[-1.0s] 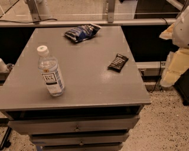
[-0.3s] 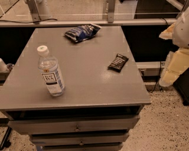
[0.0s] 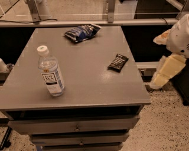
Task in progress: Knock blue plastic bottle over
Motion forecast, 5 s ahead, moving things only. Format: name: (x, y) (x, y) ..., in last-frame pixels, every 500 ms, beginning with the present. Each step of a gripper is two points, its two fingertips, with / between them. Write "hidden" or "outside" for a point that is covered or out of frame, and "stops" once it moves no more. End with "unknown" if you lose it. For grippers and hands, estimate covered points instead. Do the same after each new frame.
clear plastic bottle with blue and white label: (51, 73) (51, 73) (51, 73) (51, 73) (51, 73) (51, 73) (51, 73) (51, 73) (51, 73) (53, 70) (52, 68)
robot gripper with yellow fingers: (153, 86)/(154, 40) (126, 80)/(132, 35) (115, 77)/(123, 33) (112, 76)/(120, 33) (94, 79)/(104, 37) (76, 85)/(85, 45) (60, 92)/(70, 51) (51, 89)/(65, 50) (53, 80)/(70, 46) (60, 69)/(78, 41) (59, 60)/(79, 39)

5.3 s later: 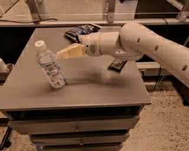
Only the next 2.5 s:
clear plastic bottle with blue and white label: (51, 66) (35, 79) (27, 84) (22, 86) (19, 85) (19, 85)
robot gripper with yellow fingers: (58, 55)/(79, 37) (55, 59)/(79, 43) (59, 65)/(83, 48) (65, 71)/(89, 53) (70, 74)/(94, 56) (80, 71)/(103, 48)

